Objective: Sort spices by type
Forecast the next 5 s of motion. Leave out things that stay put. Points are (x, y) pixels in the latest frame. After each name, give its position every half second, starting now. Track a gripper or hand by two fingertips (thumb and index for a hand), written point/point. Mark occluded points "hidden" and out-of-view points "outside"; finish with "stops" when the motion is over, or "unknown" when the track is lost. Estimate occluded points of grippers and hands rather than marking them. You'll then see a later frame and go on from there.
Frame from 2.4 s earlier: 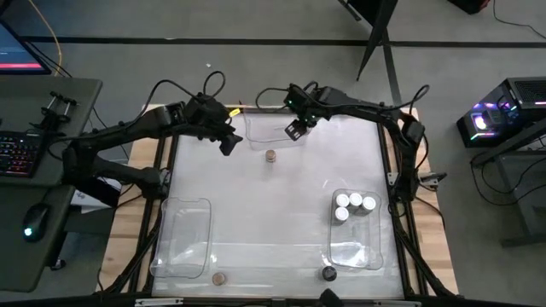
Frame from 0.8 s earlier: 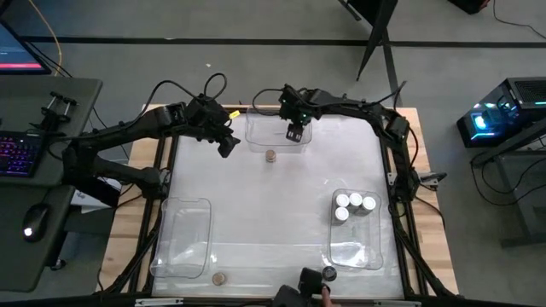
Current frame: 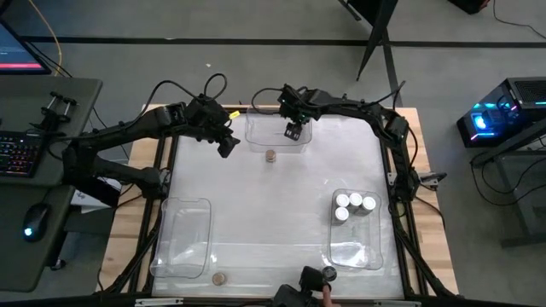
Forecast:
small jar with tan lid: (270, 156) (270, 156) hidden hidden hidden hidden hidden hidden (289, 181) hidden hidden
robot's left gripper: (233, 132)/(239, 141) (227, 138)/(232, 147) (221, 133)/(227, 143) (213, 121)/(220, 131) (214, 120)/(221, 130) stops
robot's right gripper: (292, 128)/(297, 117) (281, 126)/(285, 116) (264, 160)/(264, 149) (267, 156)/(267, 156) (271, 149)/(271, 149) (270, 151)/(270, 151) (270, 172)/(270, 172) (288, 172)/(288, 172) (287, 172)/(292, 166) (285, 183)/(296, 172) (290, 183)/(297, 176)

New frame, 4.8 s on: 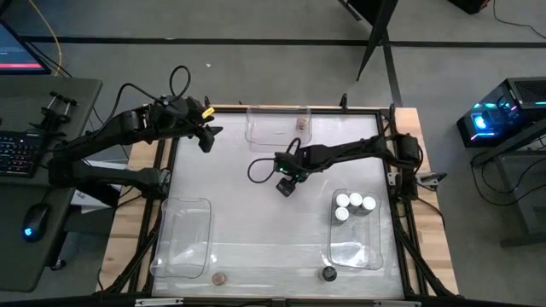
small jar with tan lid: hidden (272, 160) (265, 159) hidden hidden hidden hidden (292, 178) hidden hidden (281, 170)
robot's right gripper: (286, 185)/(296, 174) (289, 156)/(289, 156) (276, 144)/(279, 141) (263, 158)/(265, 154) (265, 152)/(265, 152) (265, 156)/(265, 156) (286, 176)/(286, 176) (292, 165)/(293, 164) (290, 180)/(300, 170) (289, 184)/(299, 174) (295, 180)/(300, 175)

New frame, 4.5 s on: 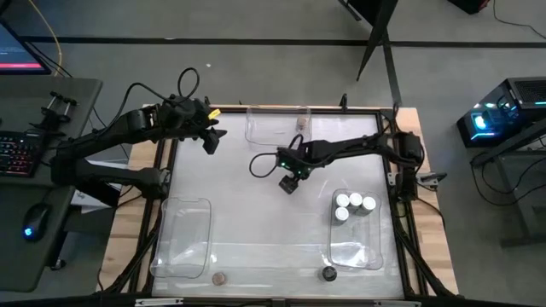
small jar with tan lid: hidden (281, 170) (255, 170) (248, 170) (248, 170) hidden hidden hidden hidden hidden (278, 119)
robot's left gripper: (219, 122)/(226, 131) (219, 122)/(226, 131) (219, 122)/(226, 131) (228, 133)/(234, 143) (246, 160)/(247, 172) (251, 163)/(251, 174) (246, 166)/(247, 176) (246, 167)/(247, 177) (248, 167)/(249, 174) (271, 116)/(273, 123) (267, 123)/(268, 130)
robot's right gripper: (289, 184)/(299, 174) (295, 180)/(300, 175) (286, 137)/(287, 137) (291, 147)/(297, 140) (329, 152)/(338, 143) (333, 164)/(344, 158) (329, 163)/(340, 158) (328, 163)/(339, 158) (328, 162)/(339, 157) (325, 158)/(335, 153) (323, 158)/(334, 153)

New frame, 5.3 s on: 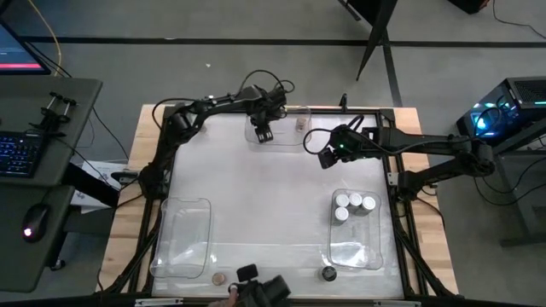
hand on the left: (242, 304)/(234, 289) (240, 300)/(232, 283) (240, 302)/(231, 288) (240, 305)/(231, 294) (238, 304)/(230, 288) (245, 304)/(238, 290) (263, 305)/(254, 295) (270, 305)/(260, 297) (275, 305)/(264, 299) (277, 305)/(266, 299) outside
robot's left gripper: (260, 125)/(262, 131) (257, 123)/(260, 131) (258, 115)/(261, 124) (270, 119)/(270, 119) (256, 117)/(256, 117) (260, 120)/(260, 120) (281, 116)/(281, 116) (281, 138)/(281, 138) (288, 129)/(288, 129) (288, 128)/(288, 128) (285, 125)/(285, 125)

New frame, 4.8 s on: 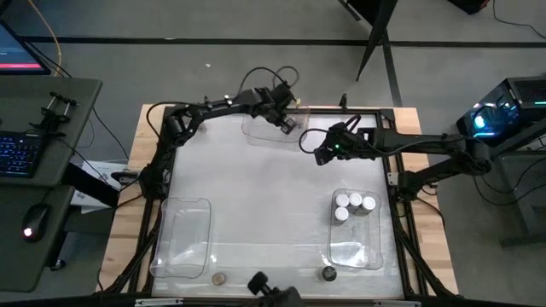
robot's left gripper: (282, 120)/(282, 120) (283, 121)/(283, 121) (286, 120)/(286, 120) (241, 94)/(241, 94) (203, 108)/(205, 111) (199, 121)/(199, 121) (200, 120)/(200, 120) (207, 131)/(207, 131) (234, 172)/(234, 172) (238, 162)/(238, 166) (239, 164)/(236, 180)

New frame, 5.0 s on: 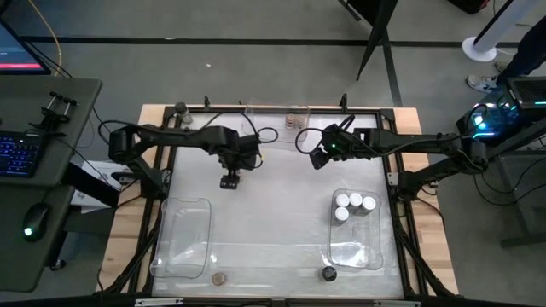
robot's left gripper: (239, 164)/(236, 180) (241, 168)/(238, 184) (243, 170)/(240, 182) (241, 168)/(239, 179) (240, 168)/(238, 180) (240, 170)/(239, 178) (246, 145)/(247, 153) (270, 105)/(273, 113) (275, 116)/(278, 123) (275, 111)/(281, 120) (276, 106)/(282, 115)
robot's right gripper: (313, 155)/(324, 150) (314, 155)/(324, 150) (314, 155)/(324, 150) (314, 155)/(324, 150) (314, 155)/(324, 150) (314, 155)/(324, 150) (314, 154)/(324, 149) (309, 149)/(320, 146) (306, 144)/(317, 142) stops

